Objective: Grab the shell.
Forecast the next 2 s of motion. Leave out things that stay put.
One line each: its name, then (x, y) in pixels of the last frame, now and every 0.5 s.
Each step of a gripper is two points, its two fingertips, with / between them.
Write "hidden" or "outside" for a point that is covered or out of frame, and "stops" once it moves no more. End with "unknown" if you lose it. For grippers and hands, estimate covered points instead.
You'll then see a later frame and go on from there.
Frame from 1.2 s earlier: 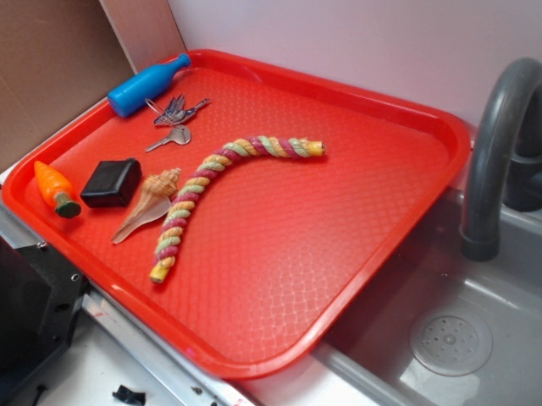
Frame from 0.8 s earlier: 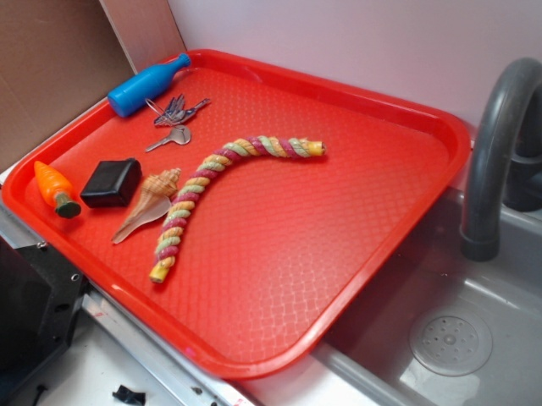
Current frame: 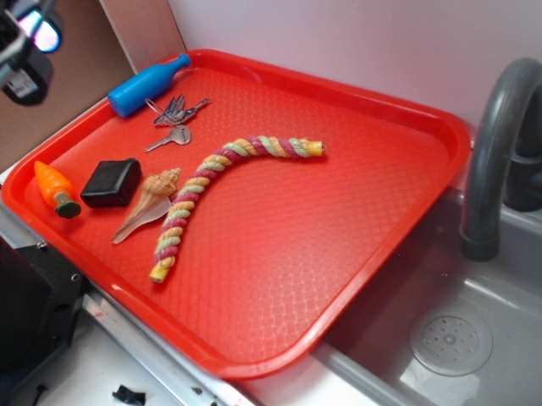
black robot gripper: (32, 102)/(2, 74) (75, 157)/(43, 126) (118, 211)/(85, 177) (143, 234)/(118, 201) (147, 230)/(130, 200)

